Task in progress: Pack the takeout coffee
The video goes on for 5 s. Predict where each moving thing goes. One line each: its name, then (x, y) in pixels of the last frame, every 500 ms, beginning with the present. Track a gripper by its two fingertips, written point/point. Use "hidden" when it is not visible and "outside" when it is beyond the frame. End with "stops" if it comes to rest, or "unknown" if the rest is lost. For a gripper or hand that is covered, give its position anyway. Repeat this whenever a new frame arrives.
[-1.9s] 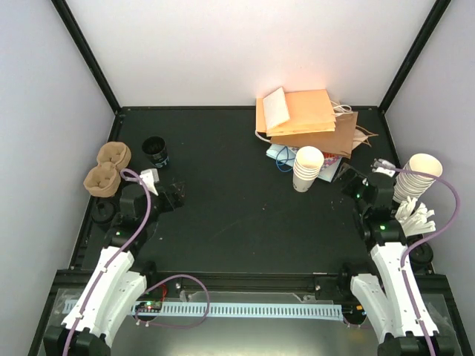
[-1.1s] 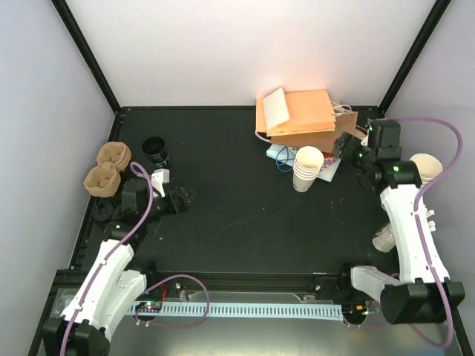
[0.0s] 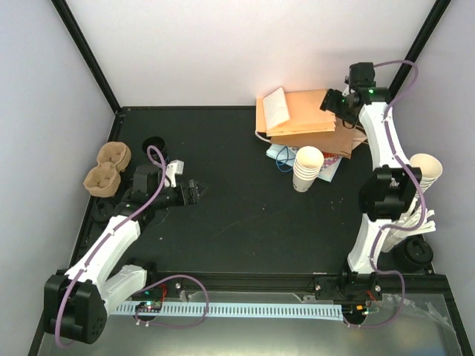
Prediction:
orange paper bag with white handles: (298, 111) (298, 111) (298, 111) (296, 109) (298, 78) (265, 95) (240, 137) (243, 168) (245, 195) (245, 199) (241, 204)
robot's left gripper: (193, 190)/(210, 187) (193, 186)/(210, 184) (192, 184)/(210, 182) (191, 181)/(209, 180) (186, 177)/(205, 176) (177, 176)/(197, 178) (187, 189)/(202, 187) (213, 212)/(227, 205) (216, 214)/(227, 206) (222, 216)/(227, 213) (223, 216)/(223, 216)
robot's right gripper: (323, 105)/(342, 115) (328, 107)/(343, 120) (324, 102)/(337, 113) (327, 103)/(327, 103) (322, 68)/(322, 68) (274, 71)/(275, 70) (257, 154)/(258, 154) (254, 179)/(254, 179) (253, 187)/(253, 187) (253, 187)/(254, 186) (257, 184)/(270, 180)

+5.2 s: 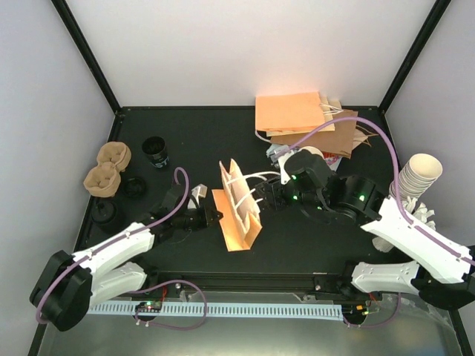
orange paper bag with white handles: (237, 207) (230, 198) (224, 192) (225, 193) (226, 194) (237, 195) (252, 194) (255, 194) (257, 196) (257, 193) (262, 184)
robot's left gripper: (222, 216)/(222, 216) (213, 200)/(213, 200) (199, 193)/(199, 193) (195, 193)/(195, 193) (197, 193)/(197, 193) (205, 192)/(206, 191) (206, 204)/(213, 204) (212, 207)/(221, 207) (215, 208)/(221, 208) (215, 214)/(219, 214) (194, 203)/(206, 203)
robot's right gripper: (256, 188)/(270, 182) (251, 198)/(263, 190) (253, 183)/(268, 172) (233, 193)/(247, 185) (232, 197)/(240, 193) (256, 192)/(256, 192) (277, 191)/(277, 191) (272, 192)/(272, 192) (270, 192)/(270, 192) (269, 192)/(269, 192) (269, 174)/(270, 173)

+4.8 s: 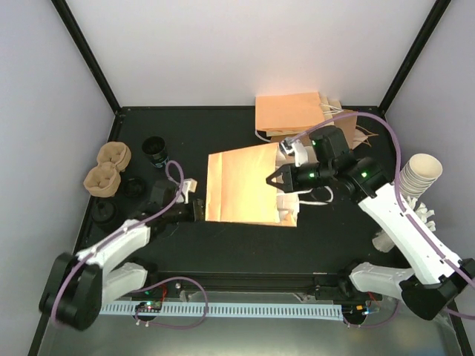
orange paper bag with white handles: (252, 185) (281, 181) (266, 201) (272, 199) (275, 198) (273, 197) (267, 198) (254, 198) (237, 207) (226, 216) (228, 222)
robot's left gripper: (202, 206)/(210, 206) (188, 204)/(201, 203) (186, 198)/(207, 196) (198, 184)/(216, 189) (231, 182)/(252, 196) (251, 186)/(279, 197) (238, 183)/(262, 186) (233, 174)/(235, 174) (225, 173)/(226, 174) (228, 176)/(229, 177) (229, 177)/(231, 178)
robot's right gripper: (268, 179)/(268, 179) (281, 171)/(283, 171) (238, 182)/(253, 179) (247, 156)/(266, 148) (294, 160)/(323, 153) (302, 185)/(330, 182) (287, 187)/(314, 183) (289, 185)/(315, 179) (286, 171)/(304, 161) (252, 188)/(252, 188) (241, 197)/(241, 197)

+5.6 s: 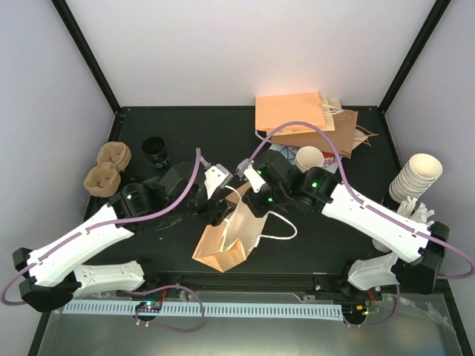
orange paper bag with white handles: (231, 229) (226, 227) (223, 222) (221, 202) (228, 193) (232, 194) (232, 192) (231, 190) (228, 190) (225, 190) (219, 190)
robot's left gripper: (218, 191)/(235, 206) (221, 194)/(240, 210) (216, 199)/(222, 202) (215, 178)/(215, 178) (226, 184)/(226, 184) (228, 181)/(229, 181) (226, 175)/(226, 176) (222, 172)/(223, 173) (224, 180)/(224, 180) (217, 174)/(217, 174) (217, 169)/(218, 170)
robot's right gripper: (243, 200)/(244, 200) (238, 199)/(238, 198) (238, 196)/(239, 195) (259, 207)/(261, 205) (264, 212)/(267, 210) (268, 200)/(272, 197) (251, 190)/(251, 190) (260, 214)/(261, 214) (264, 214)/(265, 214) (266, 211)/(281, 203) (260, 197)/(277, 189)

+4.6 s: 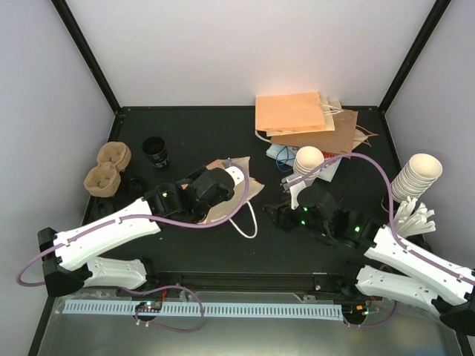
orange paper bag with white handles: (224, 191) (217, 189) (217, 190) (217, 193) (218, 198) (225, 194) (234, 191) (236, 197) (233, 212) (226, 223) (218, 224)
robot's left gripper: (215, 171)/(215, 171) (218, 172)/(218, 173) (221, 176)/(221, 176) (222, 176)/(222, 177) (219, 186)/(220, 188) (214, 182)/(215, 182) (225, 159)/(226, 160) (227, 166)/(232, 167) (211, 172)/(236, 175) (209, 184)/(233, 189) (202, 188)/(227, 195)
robot's right gripper: (265, 208)/(282, 200) (255, 194)/(270, 186) (241, 192)/(242, 191) (248, 210)/(249, 210) (243, 225)/(243, 225) (243, 206)/(247, 203) (286, 182)/(297, 177) (306, 188)/(318, 185) (303, 191)/(319, 187) (254, 192)/(273, 180) (224, 214)/(236, 194)

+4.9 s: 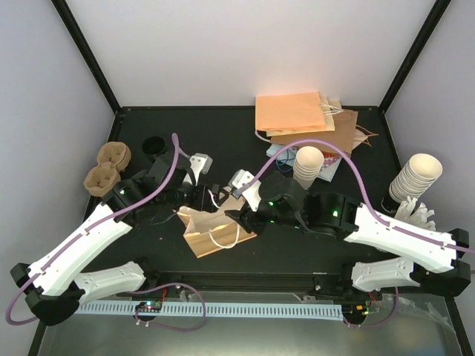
orange paper bag with white handles: (218, 224) (218, 225) (218, 223) (217, 221) (218, 218) (221, 206) (226, 188) (228, 173) (236, 168) (234, 170) (232, 170)
robot's left gripper: (203, 188)/(228, 195) (197, 183)/(223, 191) (196, 181)/(221, 192) (195, 186)/(218, 201) (194, 187)/(209, 198) (203, 188)/(203, 188) (210, 169)/(210, 169) (213, 160)/(213, 160) (216, 157)/(217, 157) (195, 168)/(219, 163) (139, 160)/(167, 153)
robot's right gripper: (226, 213)/(239, 193) (214, 210)/(222, 195) (216, 195)/(219, 191) (219, 189)/(228, 180) (233, 193)/(248, 179) (249, 190)/(264, 177) (286, 171)/(304, 165) (294, 174)/(313, 168) (296, 178)/(314, 172) (293, 181)/(311, 174) (286, 182)/(304, 175)

